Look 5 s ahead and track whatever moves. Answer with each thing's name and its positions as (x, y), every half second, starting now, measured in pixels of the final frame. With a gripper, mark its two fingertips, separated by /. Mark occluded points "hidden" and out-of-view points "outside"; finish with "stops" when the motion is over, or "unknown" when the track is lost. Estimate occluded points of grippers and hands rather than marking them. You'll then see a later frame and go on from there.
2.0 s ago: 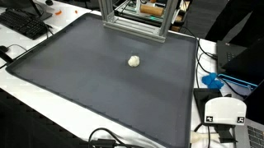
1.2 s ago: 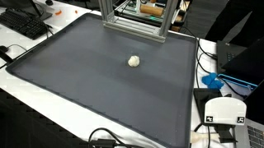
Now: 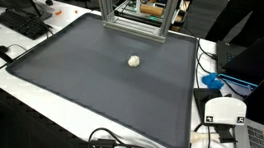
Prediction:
wooden roller with handle: (152, 7) (152, 7) (152, 7) (152, 7) (152, 7) (153, 7) (151, 7) (150, 8) (148, 14) (147, 24) (145, 33)
gripper: outside outside outside outside outside outside outside outside outside outside/(158, 0) (140, 9)/(155, 10)

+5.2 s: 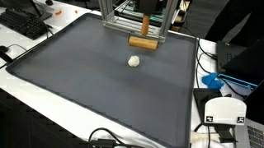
white dough: (134, 61) (134, 61) (134, 61) (134, 61) (134, 61) (134, 61) (134, 61) (135, 62) (135, 65) stops
wooden roller with handle: (144, 37) (141, 40) (136, 45) (133, 50) (134, 51) (135, 49) (136, 50) (137, 51) (138, 54) stops
gripper: (140, 9)/(155, 10) (138, 13)/(154, 14) (131, 20)/(146, 23) (128, 27)/(142, 30) (128, 29)/(142, 31) (130, 29)/(143, 31) (132, 30)/(145, 33) (132, 32)/(145, 35) (131, 36)/(145, 38) stops

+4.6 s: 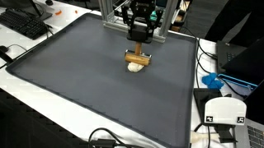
white dough: (136, 66) (136, 67) (135, 69) (134, 71) (133, 74) (131, 77) stops
wooden roller with handle: (138, 55) (138, 55) (137, 58) (136, 60) (136, 62) (133, 66) (132, 68) (129, 72) (127, 76) (128, 73) (130, 70)
gripper: (132, 36)/(146, 39) (132, 36)/(146, 38) (132, 38)/(146, 40) (131, 40)/(145, 43) (130, 41)/(144, 45) (128, 44)/(142, 48) (127, 44)/(142, 48) (126, 48)/(141, 53) (128, 49)/(141, 54) (130, 48)/(142, 52) (132, 44)/(145, 48)

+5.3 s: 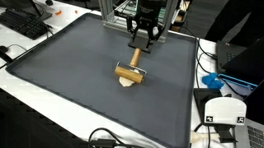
wooden roller with handle: (131, 69) (132, 66) (133, 64) (134, 62) (134, 60) (137, 59) (137, 62) (135, 67) (133, 69) (131, 71) (130, 72)
gripper: (135, 42)/(147, 46) (134, 40)/(147, 44) (135, 38)/(147, 41) (135, 36)/(147, 40) (135, 34)/(147, 38) (134, 36)/(148, 40) (134, 38)/(149, 42) (131, 44)/(146, 48) (128, 47)/(143, 51) (125, 48)/(140, 53) (127, 48)/(141, 53)

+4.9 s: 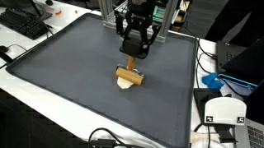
wooden roller with handle: (130, 72) (130, 71) (129, 69) (128, 65) (126, 61) (126, 59) (124, 62) (123, 66) (121, 70) (123, 67) (127, 61)
gripper: (126, 49)/(140, 54) (131, 45)/(144, 49) (130, 43)/(142, 47) (128, 39)/(140, 43) (128, 36)/(139, 40) (128, 33)/(139, 37) (126, 36)/(138, 40) (125, 41)/(137, 45) (125, 43)/(136, 48) (127, 41)/(139, 46) (129, 35)/(141, 39)

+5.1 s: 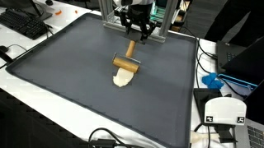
wooden roller with handle: (127, 60) (127, 58) (125, 63) (122, 67) (121, 68) (124, 66) (129, 63) (132, 54) (135, 44) (138, 26) (139, 15)
gripper: (129, 34)/(141, 38) (129, 32)/(141, 36) (127, 36)/(139, 41) (125, 41)/(137, 46) (125, 42)/(137, 47) (130, 39)/(141, 44) (133, 39)/(143, 44) (133, 36)/(144, 41) (132, 20)/(144, 25) outside outside

